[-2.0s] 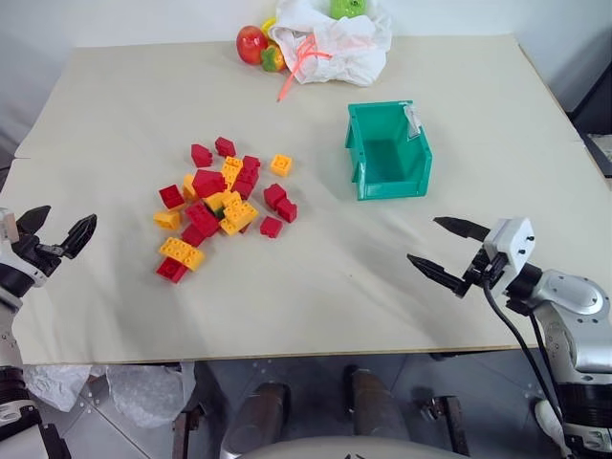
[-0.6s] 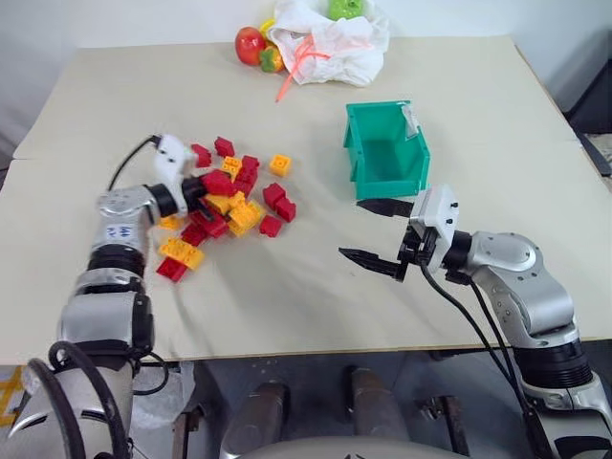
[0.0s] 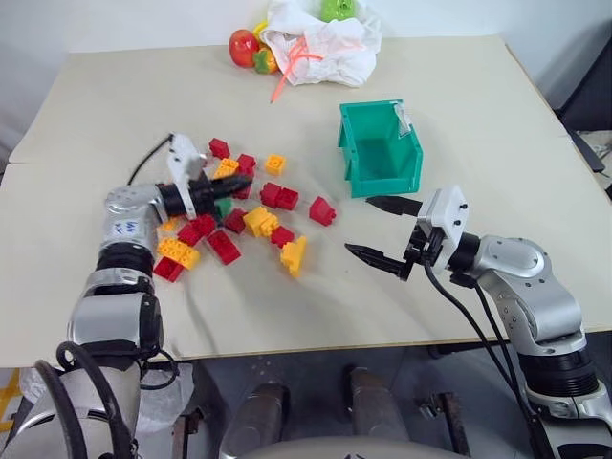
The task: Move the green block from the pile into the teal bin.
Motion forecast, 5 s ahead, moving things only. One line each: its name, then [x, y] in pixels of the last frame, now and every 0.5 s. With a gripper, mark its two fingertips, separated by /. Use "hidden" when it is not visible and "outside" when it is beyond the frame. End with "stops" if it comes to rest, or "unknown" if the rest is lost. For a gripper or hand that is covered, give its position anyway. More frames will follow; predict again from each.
green block: [221, 206] [222, 204] [225, 203] [218, 204] [227, 202] [234, 200] [240, 199] [245, 199] [253, 199] stops
left gripper: [252, 179]/[222, 224] [175, 193]/[179, 225] [129, 197]/[160, 222] [192, 185]/[223, 212] [212, 186]/[233, 211] [222, 183]/[237, 207] [233, 179]/[248, 207] [241, 182]/[247, 210] [244, 189]/[213, 213] [252, 179]/[224, 208] [247, 171]/[262, 202]
right gripper: [365, 200]/[344, 245] [368, 198]/[348, 243] [369, 196]/[351, 241] [367, 203]/[347, 247] [373, 206]/[350, 249] [380, 202]/[355, 245] [388, 200]/[361, 241] [393, 199]/[366, 239] [400, 201]/[372, 241] stops

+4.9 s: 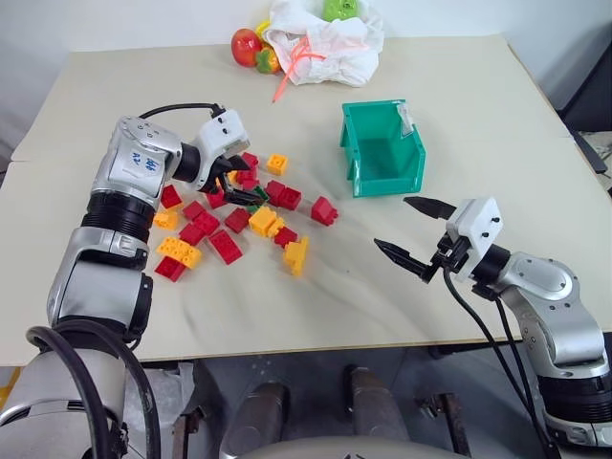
green block: [254, 199] [238, 195] [231, 197] [233, 183] [304, 214] [367, 245] [374, 247] [369, 245] [387, 191] [399, 145] [374, 157]
small yellow block: [262, 220] [260, 208] [253, 201] [259, 201] hidden hidden [266, 203] [260, 201] [257, 201] stops
left gripper: [251, 168]/[266, 201] [232, 180]/[249, 206] [225, 186]/[243, 210] [232, 172]/[245, 195] [306, 202]/[313, 227] [360, 220]/[362, 256] [307, 197]/[310, 238] [270, 207]/[273, 252] [269, 183]/[280, 228] [273, 154]/[294, 193] [260, 152]/[283, 189]
right gripper: [404, 199]/[374, 239] [404, 201]/[375, 240] [403, 198]/[373, 239] [403, 200]/[374, 240] [425, 211]/[394, 249] [443, 238]/[415, 280] [431, 236]/[402, 278] [386, 232]/[361, 260] [398, 180]/[372, 204] [413, 131]/[385, 156] [404, 142]/[374, 172]

